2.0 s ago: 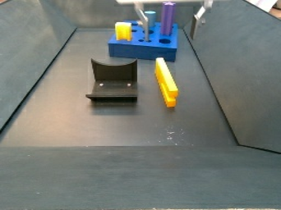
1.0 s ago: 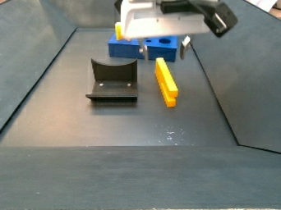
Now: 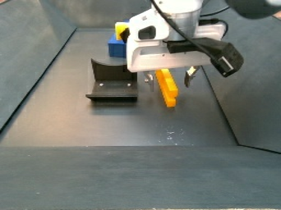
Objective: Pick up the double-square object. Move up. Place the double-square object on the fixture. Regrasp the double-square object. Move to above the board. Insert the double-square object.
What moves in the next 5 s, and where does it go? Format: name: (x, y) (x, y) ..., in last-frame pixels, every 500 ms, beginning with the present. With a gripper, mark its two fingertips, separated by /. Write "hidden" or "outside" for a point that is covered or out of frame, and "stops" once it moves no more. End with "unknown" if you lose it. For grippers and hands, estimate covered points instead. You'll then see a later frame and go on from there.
yellow double-square object: (166, 82) (166, 82) (168, 82) (169, 82) (170, 82) (171, 82) (173, 71) (176, 54) (179, 33) (165, 24) (148, 22)
gripper: (154, 89)/(184, 86) (154, 99)/(184, 95) (156, 91)/(187, 88) (165, 91)/(178, 89) (164, 90)/(178, 89) (167, 92)/(180, 90) (168, 78)/(183, 77) (170, 63)/(186, 62) (174, 39)/(192, 38) (157, 29)/(175, 30) (136, 26)/(154, 27)

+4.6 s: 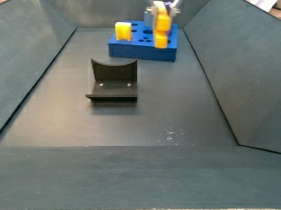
yellow double-square object: (161, 23) (145, 22) (129, 21) (115, 22) (112, 22) (113, 35) (114, 55) (113, 62) stops
gripper: (153, 28)/(171, 29) (133, 25)/(151, 27) (118, 25)/(136, 27) (106, 29)/(124, 29) (102, 28)/(120, 27) (104, 44)/(121, 43) (106, 72)/(121, 71) (105, 78)/(119, 78) (93, 72)/(127, 72) (88, 49)/(125, 48) (84, 21)/(123, 20)

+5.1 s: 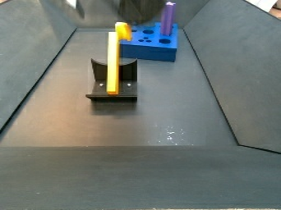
yellow double-square object: (113, 63) (113, 63) (113, 63) (113, 63) (113, 63) (113, 63) (113, 63) (113, 63) (113, 63) (114, 63) (107, 47)
gripper: (84, 13)/(123, 11) outside outside outside outside outside outside (94, 10)/(131, 6) (98, 37)/(131, 34) (105, 53)/(124, 51) (101, 36)/(116, 35)

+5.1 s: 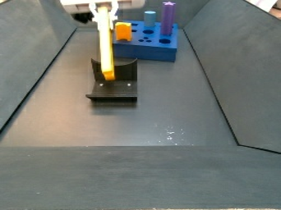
yellow double-square object: (106, 44) (100, 23) (94, 7) (122, 2) hidden hidden hidden hidden hidden hidden hidden
gripper: (100, 32)/(115, 31) (92, 7)/(108, 5) outside outside outside outside outside outside outside outside outside

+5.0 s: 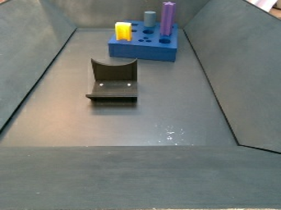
yellow double-square object: hidden hidden hidden (136, 0) (134, 1) (130, 2) (128, 4) (128, 7) (126, 10) (128, 11) (129, 11)

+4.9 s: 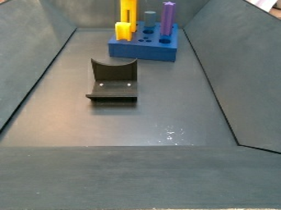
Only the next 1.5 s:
yellow double-square object: (129, 11) (129, 11) (129, 14) (130, 18)
gripper: outside outside outside/(130, 1) (132, 6)/(130, 9)

